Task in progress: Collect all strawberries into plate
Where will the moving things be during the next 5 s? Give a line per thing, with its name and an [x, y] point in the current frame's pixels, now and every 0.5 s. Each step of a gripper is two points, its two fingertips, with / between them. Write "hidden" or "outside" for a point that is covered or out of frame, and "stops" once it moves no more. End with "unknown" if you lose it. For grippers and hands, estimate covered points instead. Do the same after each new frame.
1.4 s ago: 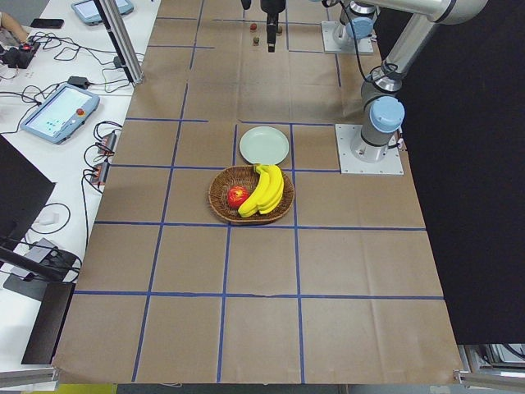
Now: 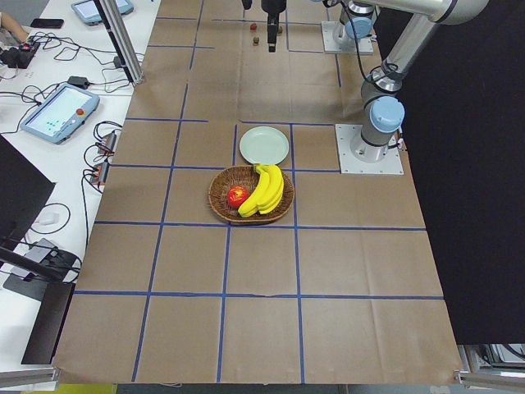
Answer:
red strawberry: [256, 40] [256, 40] [256, 40] [256, 40] [256, 40] [255, 40] [254, 41] [252, 46] [248, 54] [242, 73] [239, 82]
robot's right gripper: outside [248, 3]/outside [254, 29]/[255, 18] [256, 41]/[258, 31] [257, 44]/[258, 35] [255, 45]/[256, 39] [253, 44]/[254, 39] [247, 39]/[248, 35] [249, 61]/[250, 57] [242, 82]/[244, 77] [238, 87]/[240, 79]

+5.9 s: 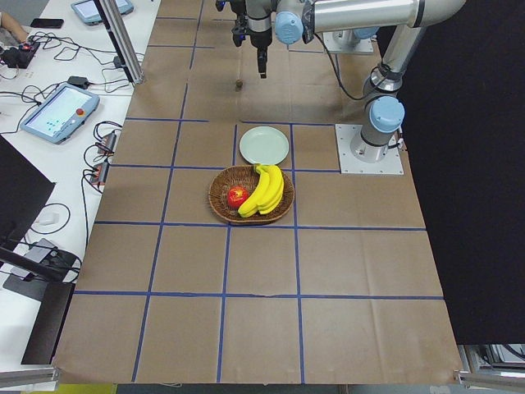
red strawberry: [239, 84] [239, 84] [239, 84] hidden hidden [239, 85] [239, 88] [239, 94] [243, 109] [250, 131] [251, 141]
red strawberry: hidden hidden hidden [279, 30] [279, 30] [279, 30] [276, 26] [269, 20] [260, 19] [245, 38] hidden
robot's left gripper: [264, 78]/[265, 62] [247, 81]/[250, 67] [239, 86]/[241, 71] [238, 90]/[239, 75] [239, 90]/[238, 75] [240, 90]/[240, 78] [239, 86]/[239, 80] [236, 90]/[237, 85] [245, 115]/[247, 110] [255, 137]/[257, 131] [259, 151]/[261, 145]
robot's right gripper: [244, 43]/[247, 31] [261, 22]/[262, 11] [275, 18]/[275, 8] [277, 28]/[276, 18] [277, 35]/[276, 25] [278, 36]/[277, 26] [279, 35]/[279, 31] [273, 29]/[273, 25] [259, 18]/[259, 14] [243, 40]/[243, 36] [242, 72]/[243, 67]

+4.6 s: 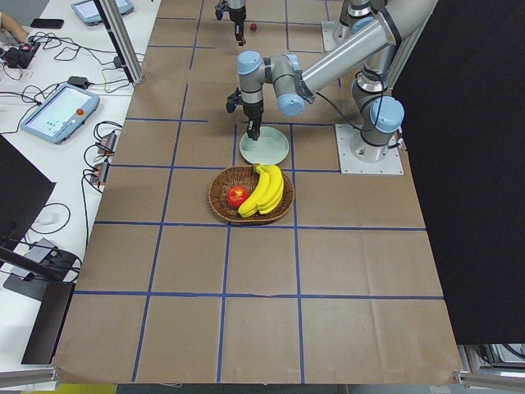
red strawberry: [252, 135] [251, 142] [250, 149] stops
red strawberry: [242, 42] hidden hidden hidden hidden [241, 80] stops
robot's left gripper: [256, 141]/[258, 135] [260, 151]/[261, 145] [259, 154]/[263, 140] [257, 152]/[261, 137] [256, 136]/[258, 120] [254, 104]/[254, 89] [244, 88]/[244, 73] [239, 87]/[239, 72] [240, 88]/[241, 72] [241, 88]/[241, 75] [241, 85]/[241, 79]
robot's right gripper: [242, 47]/[242, 43] [242, 75]/[243, 71] [242, 83]/[243, 79] [239, 82]/[241, 72] [235, 52]/[237, 41] [239, 26]/[240, 14] [249, 11]/[249, 1] [253, 25]/[252, 15] [253, 31]/[252, 22] [254, 31]/[254, 25] [252, 27]/[252, 24]

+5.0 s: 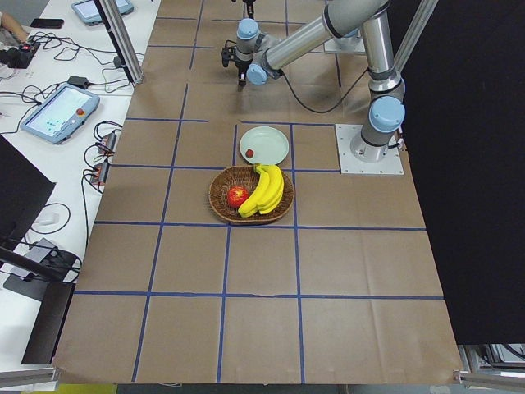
red strawberry: [242, 83] [249, 104] [257, 124] [261, 140] [260, 149] [260, 158] stops
red strawberry: hidden hidden hidden [241, 45] [241, 63] [242, 81] [241, 84] stops
robot's left gripper: [241, 85]/[241, 79] [241, 87]/[241, 81] [250, 115]/[252, 110] [262, 147]/[264, 142] [263, 152]/[267, 140] [261, 147]/[265, 134] [259, 136]/[262, 121] [255, 107]/[256, 91] [245, 89]/[244, 73] [241, 89]/[241, 74] [240, 91]/[240, 79]
robot's right gripper: [252, 27]/[251, 23] [245, 12]/[245, 9] [241, 23]/[242, 20] [241, 57]/[242, 53] [241, 83]/[242, 79] [240, 87]/[241, 80] [235, 71]/[238, 58] [239, 24]/[242, 13] outside outside outside

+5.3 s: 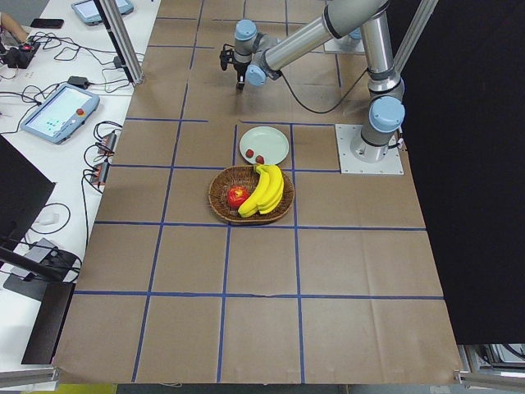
red strawberry: [240, 85] [248, 98] [256, 112] [266, 130] [276, 149] [279, 154] stops
robot's left gripper: [240, 89]/[240, 82] [242, 94]/[243, 89] [259, 119]/[261, 115] [268, 135]/[270, 130] [267, 135]/[271, 122] [265, 111]/[267, 96] [270, 67]/[273, 52] [267, 54]/[272, 39] stops

